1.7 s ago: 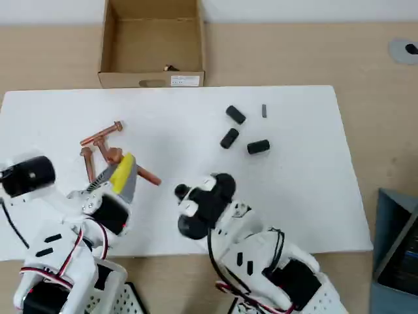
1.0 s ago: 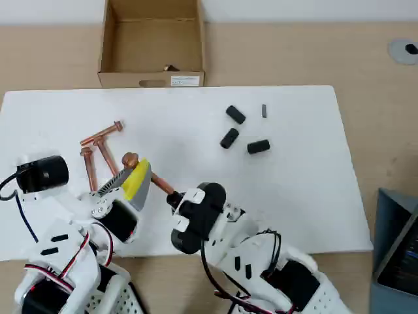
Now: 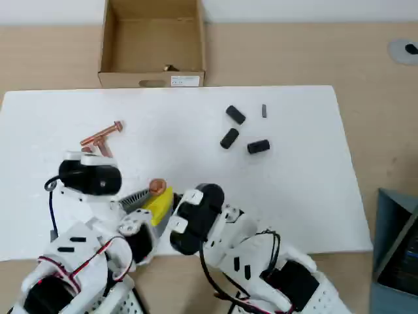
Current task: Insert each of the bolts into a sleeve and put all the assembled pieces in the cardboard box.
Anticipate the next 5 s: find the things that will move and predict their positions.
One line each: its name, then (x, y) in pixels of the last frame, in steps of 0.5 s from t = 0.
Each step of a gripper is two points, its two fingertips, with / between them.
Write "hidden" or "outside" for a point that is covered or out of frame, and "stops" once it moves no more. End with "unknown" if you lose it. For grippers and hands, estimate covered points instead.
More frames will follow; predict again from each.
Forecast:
copper bolt: (173, 198) (175, 205) (185, 208) (199, 197) (226, 182) hidden hidden hidden hidden hidden hidden
left gripper: (163, 187)/(171, 187) (164, 196)/(172, 197) (155, 203)/(178, 205) (126, 190)/(135, 191) (85, 183)/(90, 185) (94, 197)/(99, 198) stops
right gripper: (174, 209)/(184, 197) (172, 211)/(182, 200) (175, 210)/(185, 199) (190, 201)/(201, 190) (216, 179)/(229, 172) (211, 121)/(225, 115) (192, 73)/(204, 66) (175, 53)/(186, 46) (174, 57)/(185, 50) (174, 54)/(194, 42) (181, 59)/(201, 46)

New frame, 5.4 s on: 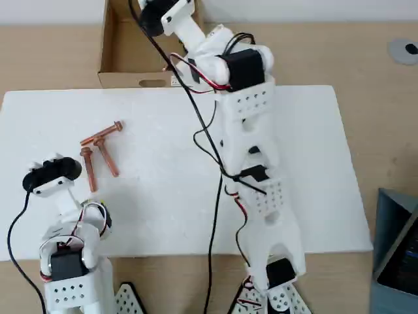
black sleeve: (229, 138) (229, 138) (229, 138) (229, 138) (229, 138) (229, 138) (227, 138) (225, 125) hidden hidden (289, 152)
left gripper: (95, 200)/(101, 200) (95, 200)/(101, 200) (95, 200)/(101, 200) (95, 200)/(101, 200) (95, 200)/(101, 200) (95, 200)/(101, 200) (95, 200)/(101, 200) (95, 200)/(101, 200) (95, 200)/(101, 200) (87, 195)/(93, 195) (76, 186)/(82, 184)
right gripper: (190, 63)/(210, 52) (208, 89)/(230, 81) (226, 114)/(250, 110) (220, 128)/(245, 124) (212, 134)/(238, 130) (212, 135)/(238, 131) (215, 138)/(234, 135) (216, 127)/(232, 123) (230, 91)/(246, 90) (259, 116)/(275, 117) (284, 152)/(300, 154)

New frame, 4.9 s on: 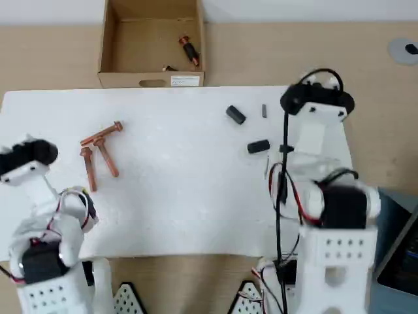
copper bolt: (89, 169) (89, 169) (89, 169) (89, 169) (91, 169) (93, 169) (93, 166) (95, 156) (104, 156) (102, 159) (100, 163)
black sleeve: (289, 149) (288, 159) (286, 165) (285, 158) (285, 156) (285, 156) (286, 156) (287, 157) (292, 163) hidden hidden
left gripper: (79, 191)/(85, 190) (67, 176)/(79, 170) (68, 179)/(86, 162) (69, 169)/(90, 151) (76, 168)/(96, 154) (83, 170)/(101, 161) (88, 167)/(98, 162) (89, 156)/(99, 151) (98, 155)/(109, 150) (98, 157)/(107, 153) (97, 160)/(106, 156)
right gripper: (284, 149)/(300, 152) (283, 159)/(299, 161) (281, 165)/(297, 167) (280, 159)/(297, 161) (280, 157)/(297, 159) (280, 157)/(297, 159) (280, 157)/(297, 159) (282, 157)/(298, 159) (282, 163)/(298, 164) (263, 163)/(279, 161) (244, 163)/(259, 158)

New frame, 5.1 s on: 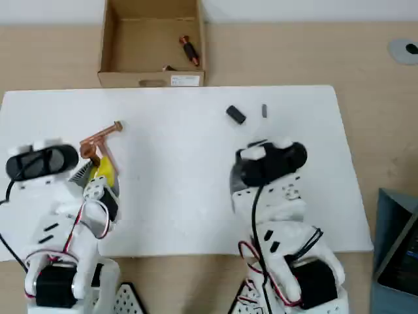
copper bolt: (99, 164) (118, 155) (137, 147) (142, 154) (147, 161) (152, 165) (155, 163) (161, 169) (166, 178) (167, 183) (179, 192)
black sleeve: hidden hidden (184, 183) (182, 183) (181, 183) (180, 182) (180, 182) (181, 182) (181, 184) (180, 186) (178, 191)
left gripper: (97, 160)/(106, 156) (116, 152)/(124, 148) (135, 143)/(143, 139) (139, 150)/(148, 146) (144, 157)/(152, 154) (148, 159)/(156, 156) (152, 158)/(160, 156) (157, 166)/(166, 164) (161, 175)/(170, 173) (164, 179)/(172, 177) (153, 184)/(182, 184)
right gripper: (240, 163)/(255, 157) (210, 176)/(223, 167) (179, 189)/(190, 177) (177, 189)/(187, 176) (175, 188)/(184, 176) (174, 187)/(183, 175) (174, 187)/(182, 174) (175, 187)/(183, 174) (174, 188)/(182, 176) (172, 190)/(180, 177) (168, 194)/(174, 180)

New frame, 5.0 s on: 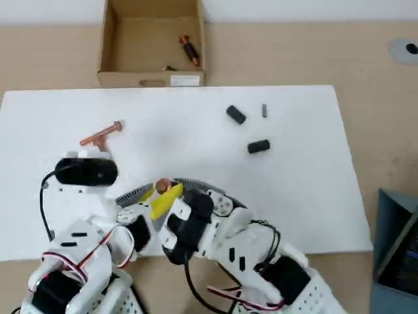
copper bolt: (179, 192) (178, 192) (206, 171) hidden hidden hidden hidden (150, 67) stops
black sleeve: (178, 191) (177, 191) (204, 169) hidden hidden hidden (157, 47) (154, 58) (152, 66) stops
left gripper: (153, 184)/(182, 184) (144, 176)/(164, 178) (83, 171)/(88, 171) (89, 193)/(94, 194) (91, 202)/(97, 203) stops
right gripper: (168, 194)/(174, 180) (168, 194)/(174, 180) (195, 175)/(206, 162) (192, 134)/(204, 125) (182, 98)/(194, 89) (168, 65)/(177, 55) (160, 56)/(167, 44) (158, 58)/(167, 34) (161, 59)/(172, 30) (170, 55)/(186, 31) (185, 64)/(205, 44)

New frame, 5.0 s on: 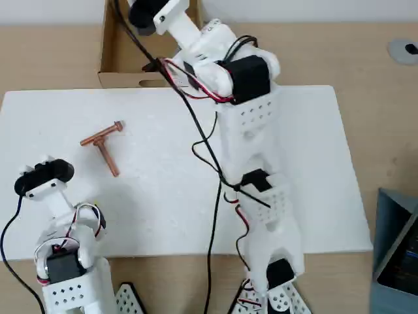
right gripper: (185, 64)/(205, 44) (211, 83)/(231, 65) (225, 109)/(245, 93) (229, 122)/(248, 106) (227, 122)/(246, 105) (228, 123)/(247, 106) (230, 124)/(248, 107) (230, 123)/(246, 108) (226, 122)/(237, 113) (222, 120)/(233, 111) (228, 102)/(239, 94)

